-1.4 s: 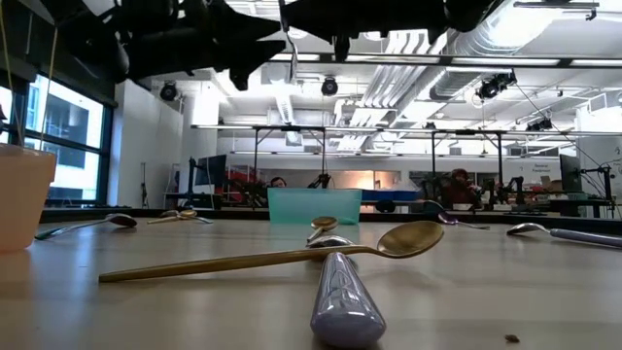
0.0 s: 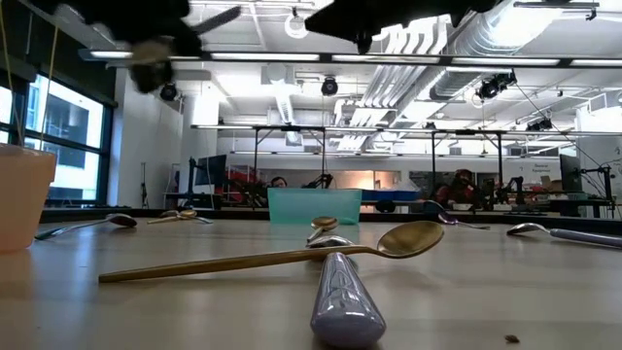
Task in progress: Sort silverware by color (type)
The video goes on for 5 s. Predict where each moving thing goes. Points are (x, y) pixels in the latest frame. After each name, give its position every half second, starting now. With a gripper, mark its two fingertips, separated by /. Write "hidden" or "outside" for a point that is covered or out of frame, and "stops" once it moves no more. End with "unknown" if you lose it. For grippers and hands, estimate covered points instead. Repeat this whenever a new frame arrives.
robot's left gripper: (201, 51)/(201, 49) outside outside outside (98, 99)/(98, 98) (159, 146)/(159, 146) (194, 179)/(194, 179) (189, 198)/(186, 199) (197, 213)/(189, 217) stops
robot's right gripper: (305, 25)/(306, 26) (295, 71)/(295, 72) (296, 75)/(296, 75) (296, 76)/(296, 76) (274, 85)/(274, 85) (274, 83)/(274, 83) (287, 81)/(287, 81) (336, 62)/(336, 62) (341, 58)/(341, 58) stops

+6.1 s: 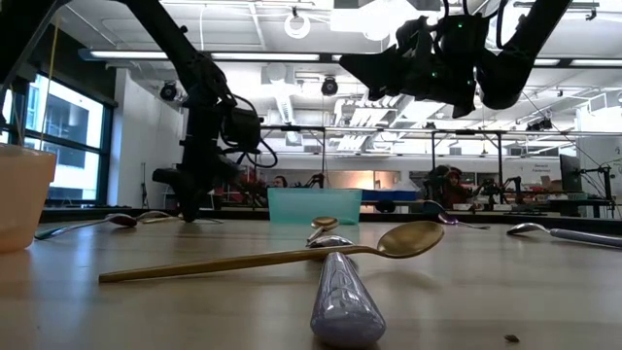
small silver spoon: (176, 217) (207, 184) (266, 152) (309, 155) hidden hidden hidden hidden hidden hidden hidden
long gold spoon: (292, 255) (292, 255) (292, 255) (292, 255) (292, 255) (292, 255) (292, 255) (292, 255) (292, 255) (292, 254) (302, 248)
robot's left gripper: (188, 218)/(187, 219) (207, 187)/(207, 188) (277, 132)/(277, 132) (319, 147)/(319, 147) (315, 171)/(315, 172) (318, 168)/(318, 168) (312, 135)/(312, 135) (276, 118)/(276, 118) (268, 125)/(268, 125) stops
robot's right gripper: (341, 60)/(341, 60) (341, 60)/(341, 60) (341, 59)/(341, 59) (341, 58)/(341, 58) (341, 58)/(341, 58) (340, 63)/(340, 63) (328, 90)/(328, 90) (335, 136)/(334, 137) (370, 139)/(367, 160) (363, 226)/(360, 228) (376, 280)/(372, 276)

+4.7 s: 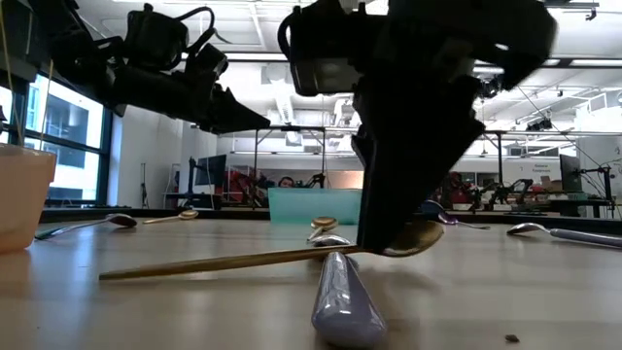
long gold spoon: (292, 254) (310, 244) (439, 151) hidden hidden hidden hidden hidden hidden hidden hidden
gray-handled spoon: (570, 234) (570, 234) (570, 234) (570, 234) (570, 234) (570, 234) (570, 234) (538, 229) (498, 223) (452, 200) (396, 152)
gray-handled spoon: (343, 292) (345, 283) stops
robot's left gripper: (269, 123)/(269, 123) (269, 123)/(269, 123) (266, 129)/(266, 129) (265, 130)/(265, 130) (265, 130)/(265, 130) (266, 127)/(266, 127) (265, 125)/(265, 125) (265, 127)/(265, 127) (262, 128)/(262, 128) (240, 113)/(239, 112) (273, 92)/(270, 80)
robot's right gripper: (369, 251)/(365, 249) (381, 272)/(380, 271) (467, 126)/(467, 126) outside outside outside (520, 133)/(525, 134) (524, 224)/(541, 224) (530, 241)/(532, 241) (383, 153)/(383, 153) (352, 52)/(352, 52)

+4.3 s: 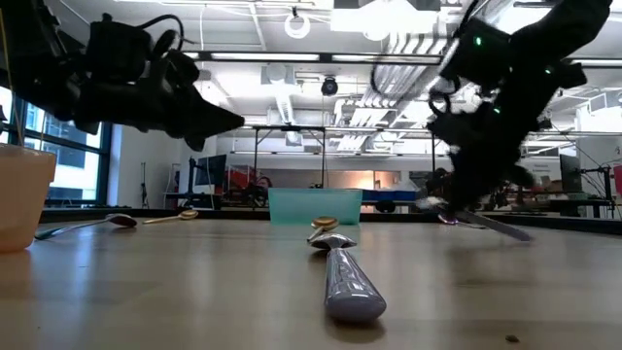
gray-handled spoon: (474, 219) (418, 171) (363, 123) (332, 212) (326, 229) (329, 229) (333, 229) (339, 230) (296, 226) (297, 229) (298, 232)
robot's left gripper: (244, 122)/(244, 122) (252, 97)/(249, 90) (295, 104)/(292, 89) (285, 111)/(283, 105) (259, 115)/(259, 114) (224, 125)/(224, 125) (224, 126)/(224, 126) (225, 129)/(222, 125) (227, 130)/(220, 120) (232, 93)/(224, 81) (232, 98)/(223, 86)
robot's right gripper: (446, 212)/(446, 212) (352, 67)/(352, 67) (354, 67)/(354, 67) (386, 145)/(387, 146) (343, 187)/(342, 186) (339, 230)/(335, 228) (351, 242)/(350, 240) (346, 252)/(346, 251) (293, 224)/(293, 224) (312, 181)/(313, 181) (279, 181)/(292, 186)

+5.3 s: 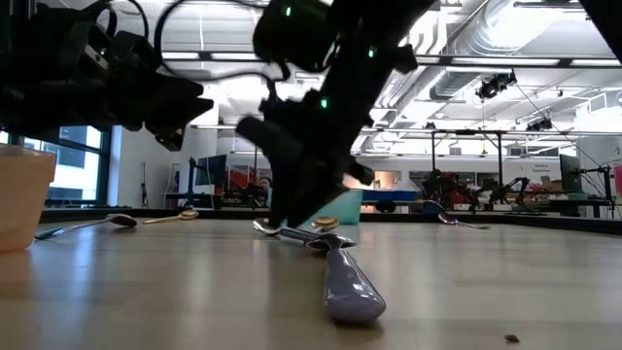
gray-handled spoon: (298, 234) (285, 234) (276, 234) (284, 235) (284, 235) (284, 235) (284, 235) (284, 235) (284, 235) (285, 233) (256, 148)
gray-handled spoon: (347, 279) (347, 279) (347, 279) (347, 279) (347, 279) (347, 279) (347, 279) (347, 279) (347, 279) (355, 288) (357, 290)
robot's left gripper: (213, 104)/(204, 93) (214, 106)/(205, 95) (212, 115)/(202, 104) (206, 172)/(199, 162) (202, 226)/(204, 209) (214, 223)/(218, 201) (204, 235)/(208, 215) (202, 241)/(205, 225) (206, 239)/(208, 227) (220, 228)/(220, 227) (224, 158)/(224, 158)
robot's right gripper: (274, 225)/(288, 226) (265, 236)/(266, 236) (248, 228)/(248, 228) (254, 179)/(254, 179) (283, 154)/(283, 154) (281, 152)/(281, 152) (281, 152)/(281, 152) (320, 190)/(320, 190) (315, 215)/(315, 215) (310, 212)/(310, 212) (339, 143)/(339, 143)

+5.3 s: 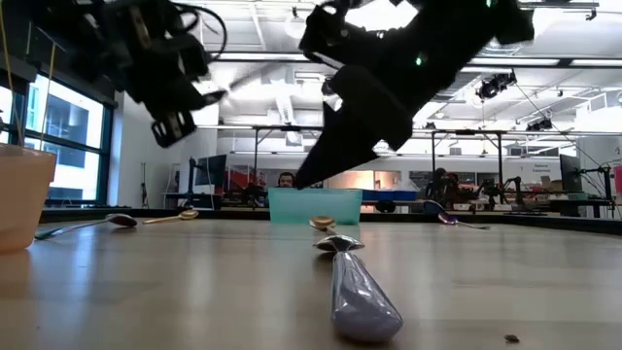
gray-handled spoon: (233, 86) (163, 23) (34, 14) hidden hidden hidden hidden hidden hidden hidden hidden
robot's left gripper: (202, 107)/(202, 107) (147, 62)/(147, 62) (70, 43)/(70, 43) outside outside outside outside outside (48, 42)/(38, 37) (161, 36)/(161, 36) (197, 92)/(197, 92)
robot's right gripper: (296, 184)/(296, 184) (297, 145)/(297, 145) (298, 139)/(298, 139) (289, 128)/(289, 128) (289, 126)/(289, 126) (289, 127)/(289, 127) (291, 133)/(291, 133) (293, 140)/(293, 140) (310, 129)/(310, 129) (422, 160)/(434, 160) (455, 194)/(470, 193)

